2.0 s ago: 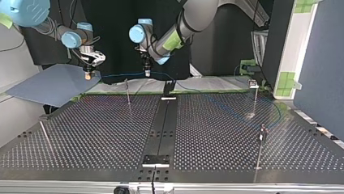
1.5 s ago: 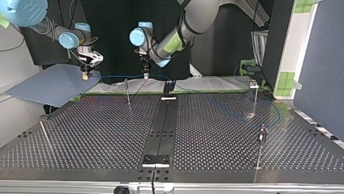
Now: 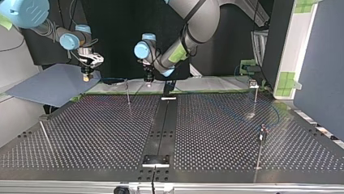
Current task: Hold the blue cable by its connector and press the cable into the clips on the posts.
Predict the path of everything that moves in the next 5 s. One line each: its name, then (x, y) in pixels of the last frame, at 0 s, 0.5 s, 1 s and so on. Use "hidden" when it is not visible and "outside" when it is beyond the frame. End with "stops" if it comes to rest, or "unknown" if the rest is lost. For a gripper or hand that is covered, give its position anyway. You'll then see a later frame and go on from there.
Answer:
blue cable: (203, 95) (203, 95) (203, 98) (201, 102) (199, 102) (199, 102) (199, 99) (200, 93) (201, 90) stops
robot's left gripper: (150, 86) (149, 88) (149, 92) (152, 98) (153, 99) (154, 99) (153, 101) (151, 94) (141, 86) (137, 81) (130, 76)
robot's right gripper: (89, 78) (90, 79) (91, 81) (87, 86) (84, 91) (83, 92) (81, 92) (81, 92) (83, 91) stops

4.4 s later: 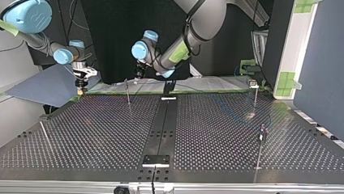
robot's left gripper: (138, 81) (131, 76) (131, 76) (132, 75) (132, 76) (131, 75) (132, 73) (132, 77) (140, 77) (147, 71) (152, 65)

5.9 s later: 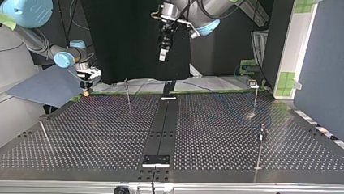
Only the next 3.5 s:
robot's left gripper: (162, 58) (170, 51) (182, 45) (188, 40) stops
robot's right gripper: (89, 92) (93, 93) (87, 100) (85, 103) stops

